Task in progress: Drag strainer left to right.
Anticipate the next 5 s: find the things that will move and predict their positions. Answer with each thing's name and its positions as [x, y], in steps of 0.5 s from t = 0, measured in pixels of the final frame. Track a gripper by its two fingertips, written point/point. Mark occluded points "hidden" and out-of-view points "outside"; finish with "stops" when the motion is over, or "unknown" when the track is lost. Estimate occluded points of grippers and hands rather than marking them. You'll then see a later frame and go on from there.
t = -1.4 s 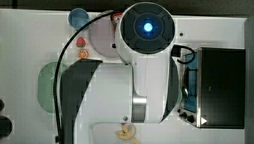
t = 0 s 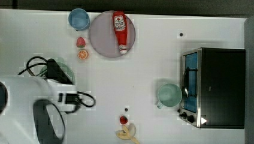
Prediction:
green oval strainer: [56, 87] [56, 87] [56, 87] [56, 87] [58, 87] [61, 86] [74, 85] [91, 86] [109, 90] [126, 88] [138, 87]
gripper: [77, 101]/[62, 82] [51, 101]/[44, 81] [53, 100]/[51, 83] [62, 96]/[61, 80] [72, 92]/[71, 77] [75, 91]/[75, 76] [87, 94]/[88, 78] [103, 91]/[105, 76] [120, 97]/[120, 81] [137, 92]/[137, 76] [150, 92]/[151, 76]

